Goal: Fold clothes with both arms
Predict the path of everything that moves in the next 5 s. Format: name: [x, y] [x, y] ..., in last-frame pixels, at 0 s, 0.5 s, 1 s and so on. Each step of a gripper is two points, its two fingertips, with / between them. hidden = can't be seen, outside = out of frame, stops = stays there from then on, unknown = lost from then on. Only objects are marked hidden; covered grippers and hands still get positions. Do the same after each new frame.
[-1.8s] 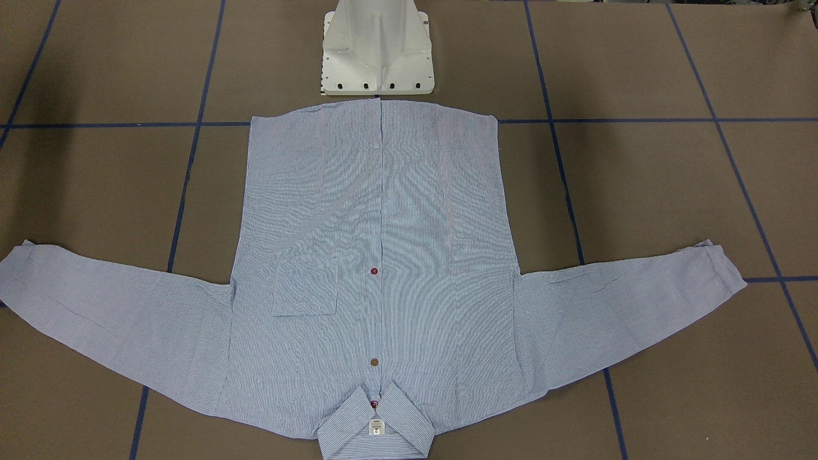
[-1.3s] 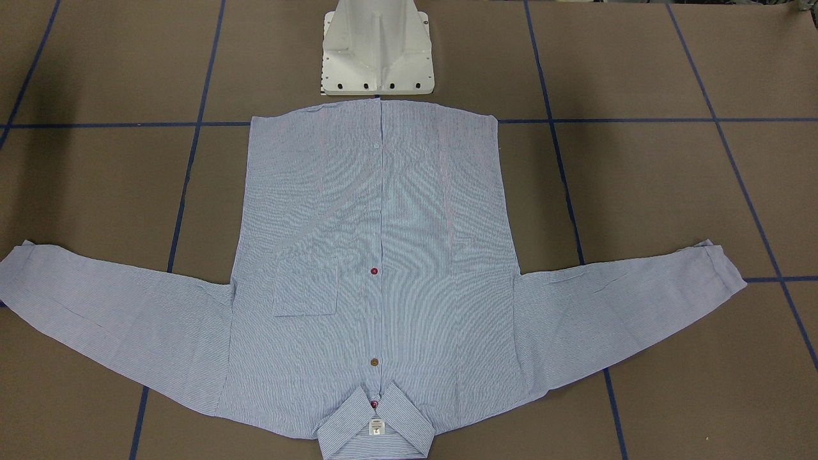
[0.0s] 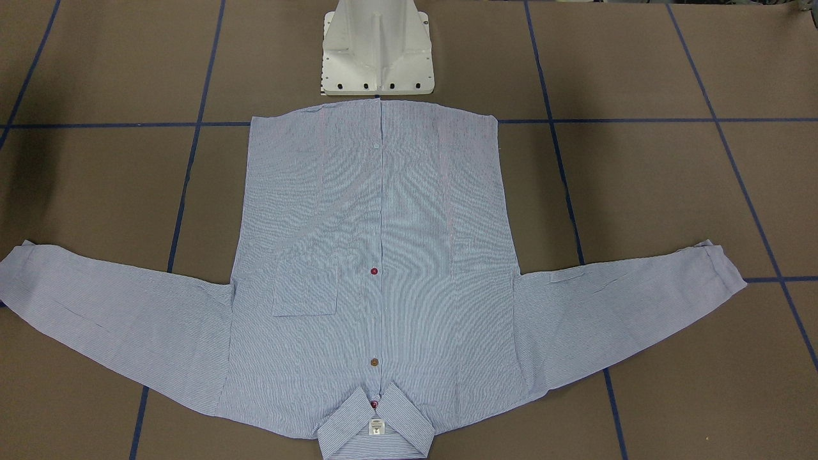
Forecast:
blue striped shirt: [371, 285] [371, 285] [371, 285] [371, 285] [370, 285] [370, 284] [370, 284] [378, 284] [393, 285] [406, 284] [417, 284]
robot's right gripper: outside [38, 253]/[2, 244] [43, 258]/[13, 243] [42, 259]/[19, 241] [41, 259]/[20, 241] [38, 258]/[21, 242] [34, 254]/[29, 249] [43, 253]/[42, 252] [127, 264]/[126, 264] [282, 269]/[280, 268] [386, 272]/[384, 271]

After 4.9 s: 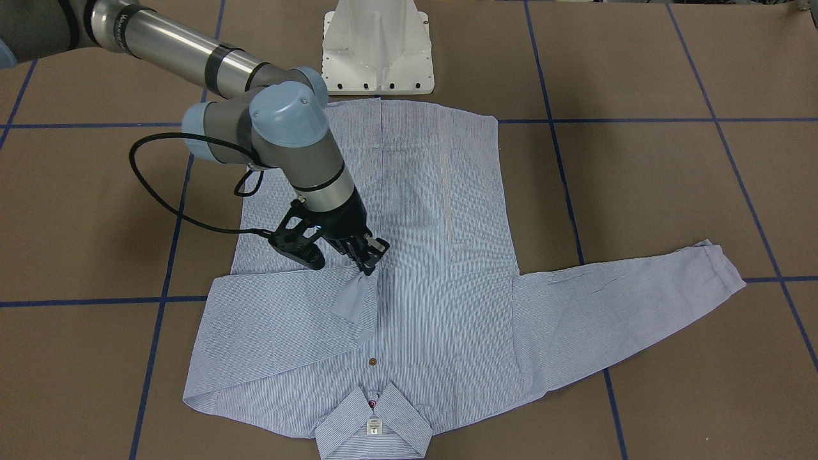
blue striped shirt: [417, 284] [419, 284] [421, 284] [423, 284] [423, 284] [423, 284] [423, 284] [423, 284] [422, 284] [420, 284] [400, 283]
robot's left gripper: outside outside outside outside/[804, 146] [790, 195]/[748, 186] [752, 235]/[720, 236] [735, 245]/[712, 248] [722, 250]/[703, 252] [711, 252]/[710, 252] [677, 267]/[676, 267] [566, 286]/[565, 285]
robot's right gripper: [367, 272]/[365, 271] [427, 273]/[425, 272] [445, 272]/[437, 269] [477, 279]/[442, 263] [437, 275]/[399, 257] [384, 262]/[350, 244] [368, 254]/[334, 236] [362, 254]/[328, 236] [363, 251]/[330, 233] [343, 240]/[310, 224] [300, 258]/[267, 241]

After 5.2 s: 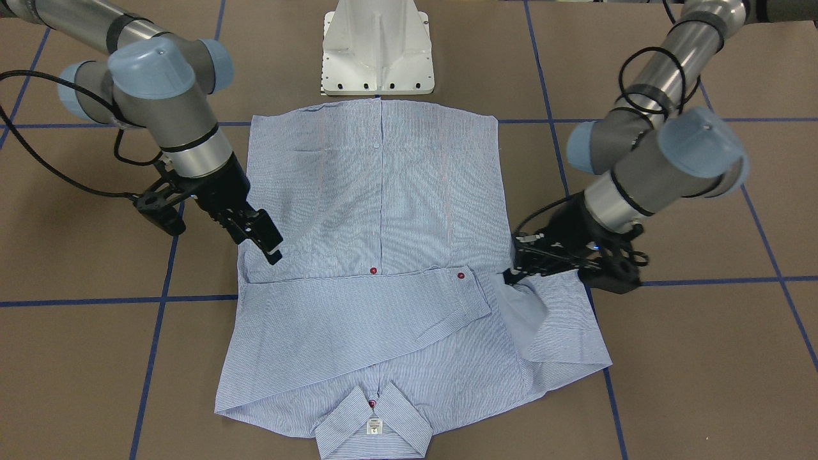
blue striped shirt: [394, 282] [386, 280] [378, 277] stops
robot's left gripper: [512, 282]/[512, 282] [388, 269]/[387, 269] [336, 256]/[336, 256] [322, 248]/[321, 247] [316, 242]/[289, 233] [322, 234]/[287, 222] [399, 200]/[367, 188] [462, 190]/[433, 177] [476, 194]/[447, 181] stops
robot's right gripper: [278, 261]/[245, 243] [192, 259]/[160, 240] [172, 259]/[139, 240] [171, 260]/[139, 240] [172, 260]/[139, 241] [195, 251]/[163, 233] [256, 210]/[228, 194] [282, 158]/[258, 143] [278, 136]/[257, 120] [269, 136]/[248, 120] [269, 133]/[248, 117]

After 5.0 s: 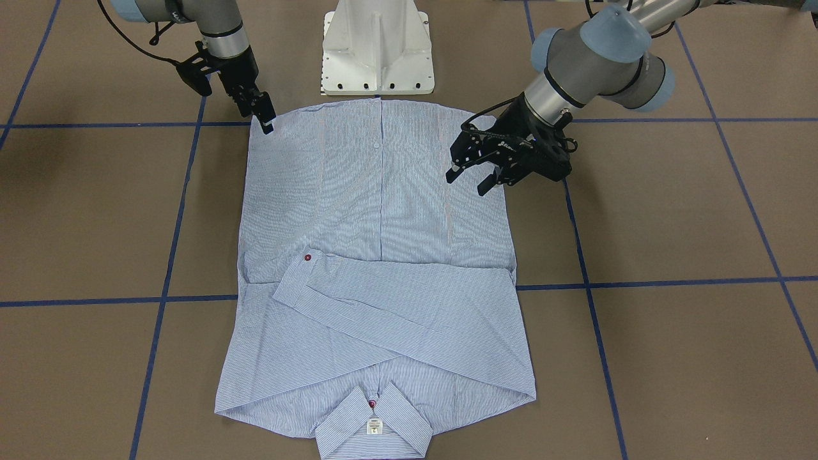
robot's left gripper: [477, 193]/[448, 181] [477, 194]/[448, 182] [477, 194]/[448, 182] [477, 187]/[449, 181] [476, 138]/[450, 140] [494, 127]/[472, 132] [494, 120]/[476, 125] [498, 121]/[481, 127] [498, 121]/[483, 127] [491, 124]/[489, 124] [487, 112]/[486, 112]
robot's right gripper: [269, 133]/[248, 117] [270, 130]/[251, 116] [262, 126]/[257, 122] [258, 121]/[258, 121] [259, 119]/[258, 119] [259, 119]/[258, 119] [259, 119]/[258, 119] [258, 120]/[258, 119] [258, 119]/[257, 119] [258, 120]/[257, 119] [255, 113]/[255, 112]

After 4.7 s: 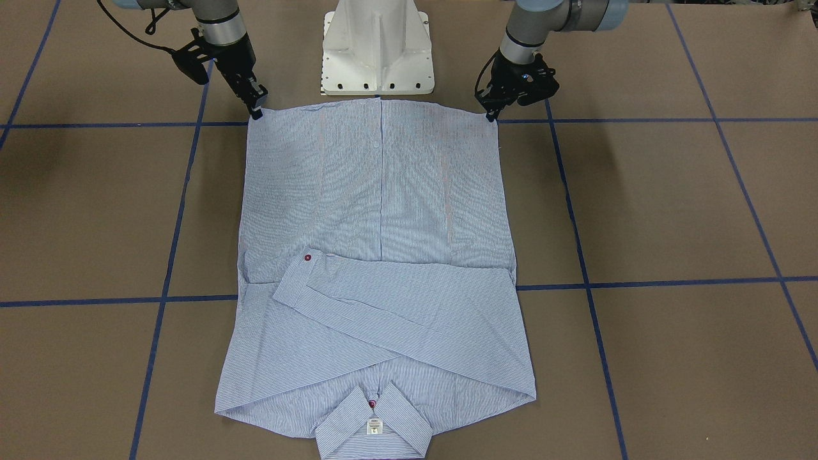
blue striped shirt: [376, 277] [376, 271] [376, 265] [376, 270] [376, 285] [376, 300] [376, 315] [377, 326] stops
robot's left gripper: [489, 121]/[489, 122] [484, 100]/[484, 100] [473, 92]/[472, 92] [491, 122]/[490, 122] [521, 133]/[521, 134] [530, 162]/[530, 162] [525, 226]/[525, 226] [532, 279]/[532, 279] [535, 321]/[535, 322] [537, 331]/[537, 331] [537, 342]/[536, 342]
robot's right gripper: [258, 119]/[257, 118] [252, 107]/[252, 106] [247, 116]/[247, 116] [240, 143]/[239, 142] [211, 162]/[211, 162] [200, 186]/[199, 186] [212, 238]/[212, 237] [208, 292]/[208, 291] [218, 334]/[218, 334] [225, 347]/[225, 347] [231, 357]/[230, 356]

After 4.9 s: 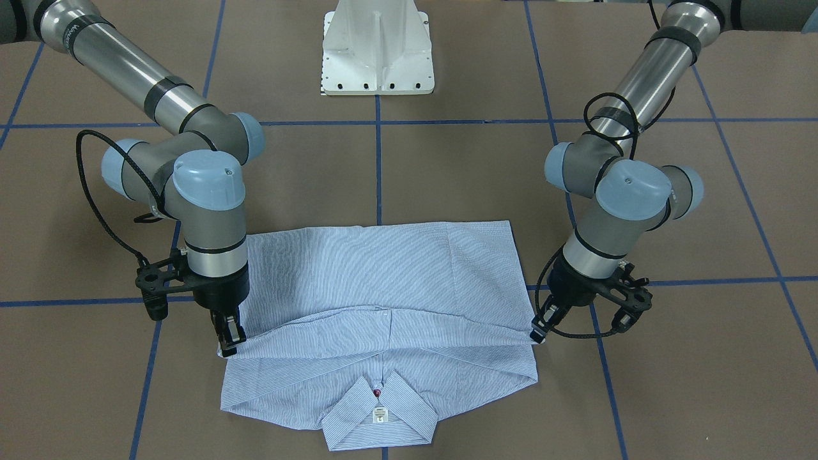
robot's left gripper: [536, 339]/[536, 339] [535, 342]/[535, 342] [534, 343]/[533, 343] [535, 343]/[534, 343] [538, 342]/[537, 344] [546, 338]/[537, 347] [550, 335]/[538, 347] [551, 334]/[538, 346] [551, 332]/[538, 343] [552, 330]/[540, 341] [556, 326]/[544, 337]
robot's right gripper: [230, 354]/[230, 353] [232, 361]/[231, 360] [224, 366]/[224, 365] [224, 377]/[224, 376] [225, 382]/[224, 382] [229, 392]/[224, 379] [222, 377]/[212, 345] [231, 298]/[219, 271] [239, 271]/[225, 247] [239, 260]/[227, 239] [242, 257]/[237, 245]

